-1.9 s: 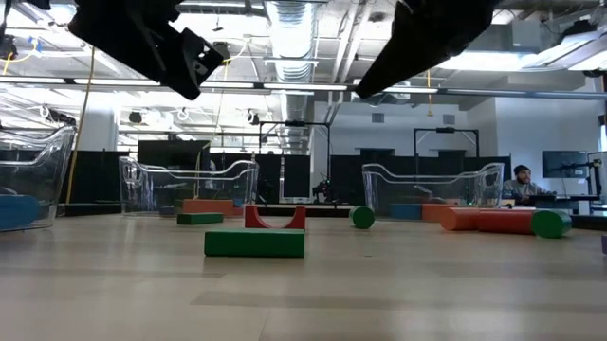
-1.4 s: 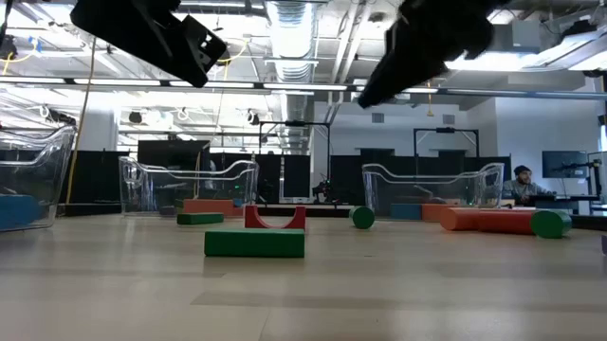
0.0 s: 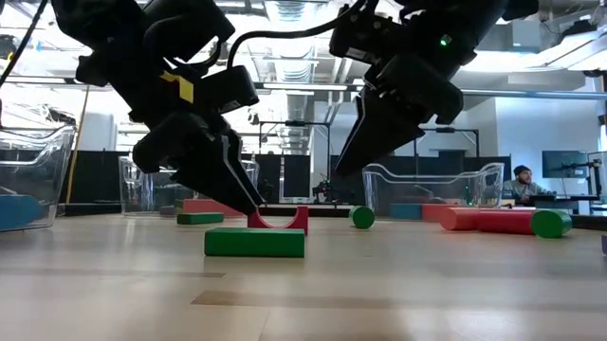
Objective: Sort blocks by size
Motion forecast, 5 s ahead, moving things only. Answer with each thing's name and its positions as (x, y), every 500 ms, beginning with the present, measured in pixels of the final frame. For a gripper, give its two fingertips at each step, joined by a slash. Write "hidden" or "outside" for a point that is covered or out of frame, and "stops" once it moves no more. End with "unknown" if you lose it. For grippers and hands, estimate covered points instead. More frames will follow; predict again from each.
red arch block: (278, 221) (278, 221) (278, 221) (274, 159) (267, 73) (257, 45) (248, 36) (246, 34) (244, 33) (234, 32) (231, 37)
robot's left gripper: (258, 203)/(252, 210) (263, 223)/(260, 232) (262, 227)/(260, 233) (262, 182)/(256, 182) (259, 73)/(247, 60) (251, 64)/(235, 47) (245, 59)/(228, 39) (244, 57)/(226, 37) (240, 54)/(222, 34) (230, 56)/(210, 35) (225, 63)/(204, 42)
robot's right gripper: (340, 175)/(339, 168) (340, 174)/(339, 168) (345, 174)/(343, 168) (351, 172)/(346, 163) (318, 109)/(318, 91) (299, 71)/(305, 46) (270, 39)/(276, 17) (265, 34)/(272, 11) (274, 30)/(280, 5) (262, 28)/(269, 10) (248, 27)/(255, 13)

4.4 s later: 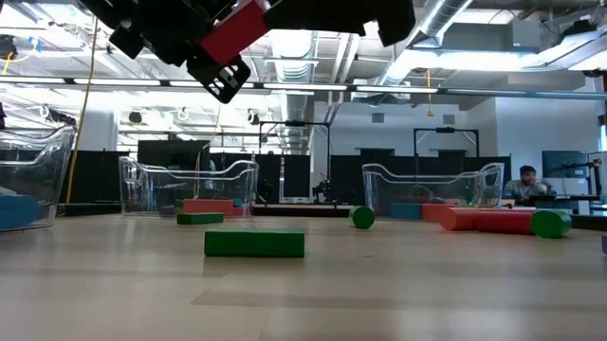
red arch block: (234, 31) (232, 36) (230, 39) (224, 30) (221, 23) (221, 21) (232, 33) (278, 74) (339, 99) (382, 116) (400, 141)
robot's left gripper: (231, 56)/(211, 35) (225, 63)/(204, 42) (225, 62)/(204, 41) (226, 50)/(204, 27) (224, 44)/(202, 20) (226, 41)/(205, 17) (236, 48)/(205, 12) (233, 75)/(206, 46) (207, 93)/(177, 69) (186, 125)/(144, 106) (190, 120)/(144, 102)
robot's right gripper: (266, 26)/(272, 7) (251, 23)/(258, 8) (236, 15)/(244, 6) (234, 19)/(240, 13) (236, 24)/(240, 17) (236, 21)/(240, 15) (244, 37)/(248, 31) (286, 84)/(288, 74) (344, 101)/(347, 95) (386, 120)/(391, 114) (414, 144)/(421, 140)

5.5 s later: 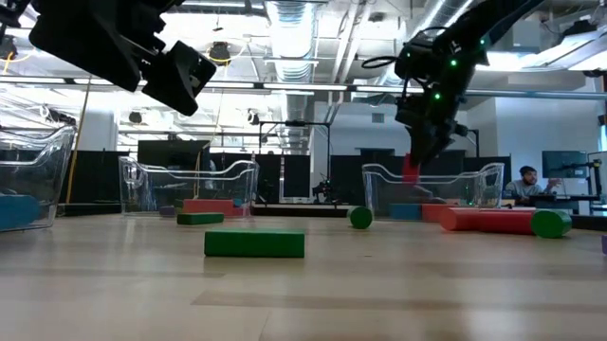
red arch block: (412, 169) (418, 188) (420, 204) (417, 212) stops
robot's left gripper: (188, 108)/(139, 88) (190, 111)/(143, 92) (199, 113)/(158, 99) (217, 116)/(188, 110) (220, 111)/(192, 104) (225, 105)/(198, 95) (214, 94)/(178, 75) (224, 63)/(185, 42) (217, 163)/(170, 152) (245, 215)/(217, 219) (254, 227)/(236, 241)
robot's right gripper: (411, 168)/(420, 168) (414, 170)/(423, 171) (414, 171)/(427, 171) (402, 152)/(414, 154) (394, 96)/(402, 105) (428, 59)/(421, 78) (474, 56)/(451, 83) (530, 45)/(496, 82) (534, 46)/(501, 82) (533, 44)/(499, 81) (523, 44)/(492, 79)

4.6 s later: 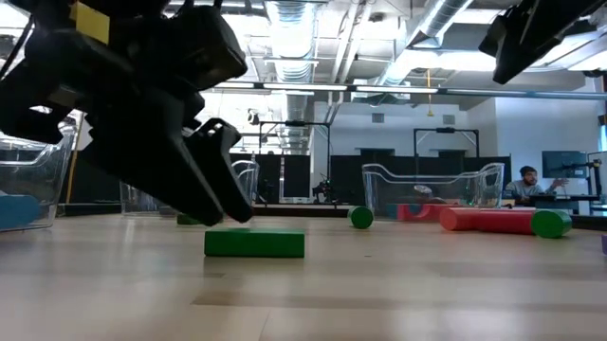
green rectangular block: (254, 242) (267, 243) (277, 243) (278, 243) (281, 244) (279, 203) (258, 112) (223, 40) (213, 24) (214, 9) (215, 9)
robot's left gripper: (245, 214)/(218, 218) (254, 226)/(238, 239) (252, 241)/(234, 256) (263, 236)/(230, 260) (262, 247)/(233, 260) (260, 229)/(239, 236) (239, 100)/(224, 99) (210, 45)/(193, 33) (206, 42)/(187, 28) (207, 28)/(187, 12) (215, 28)/(196, 9)
robot's right gripper: (532, 43)/(499, 80) (523, 44)/(491, 79) (515, 44)/(486, 77) (508, 43)/(481, 76) (506, 42)/(480, 75) (503, 33)/(476, 68) (446, 11)/(416, 37) (311, 44)/(306, 30) (252, 45)/(253, 16) (240, 31)/(244, 2) (228, 26)/(232, 6)

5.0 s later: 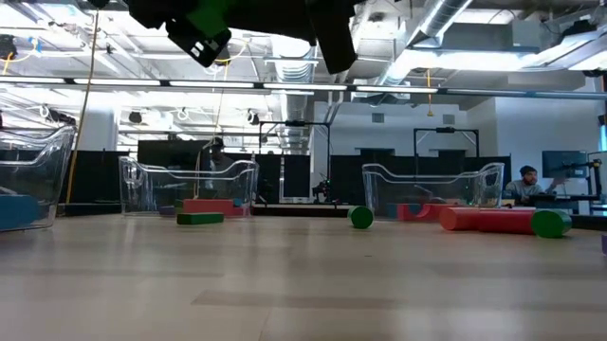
green rectangular block: (215, 9) (215, 10) (221, 13) (233, 24) (231, 19) (231, 21) (220, 66) (194, 127) (180, 171) (179, 186) (179, 201)
robot's left gripper: (215, 28)/(196, 9) (216, 31)/(197, 11) (227, 32)/(201, 9) (235, 46)/(220, 43) (231, 44)/(225, 44) (229, 44)/(224, 45) (211, 77)/(208, 79) (182, 131)/(182, 132) (167, 175)/(167, 175) (166, 172)/(168, 173) (176, 136)/(180, 136)
robot's right gripper: (228, 26)/(232, 6) (230, 24)/(232, 13) (234, 25)/(239, 19) (236, 39)/(244, 40) (234, 33)/(243, 36) (235, 40)/(244, 42) (258, 60)/(278, 55) (275, 86)/(293, 79) (283, 85)/(298, 79) (287, 90)/(301, 82) (287, 90)/(300, 82)

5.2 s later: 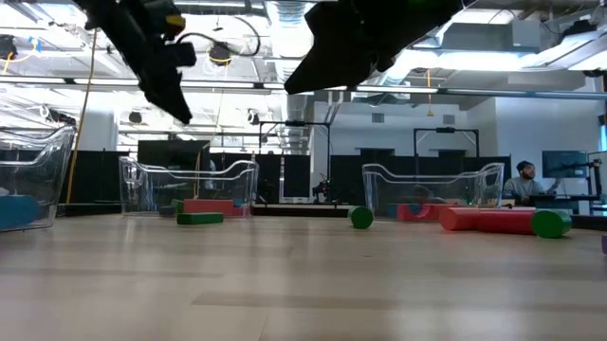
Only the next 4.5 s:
red cylinder block: (508, 222) (508, 222) (508, 222) (508, 222) (508, 222) (492, 211) (454, 186) (407, 151) (353, 110) (307, 72)
robot's left gripper: (186, 122)/(188, 119) (192, 110)/(182, 101) (211, 82)/(187, 67) (232, 105)/(204, 92) (233, 116)/(202, 104) (237, 110)/(206, 97) (254, 101)/(230, 95) (278, 66)/(257, 69) (302, 73)/(277, 91) (301, 62)/(276, 86)
robot's right gripper: (288, 90)/(301, 83) (365, 102)/(375, 95) (484, 142)/(489, 136) (498, 186)/(505, 181) (503, 217)/(511, 212) (512, 237)/(519, 233) (480, 219)/(485, 219) (393, 122)/(395, 143) (326, 89)/(326, 121) (298, 58)/(300, 93)

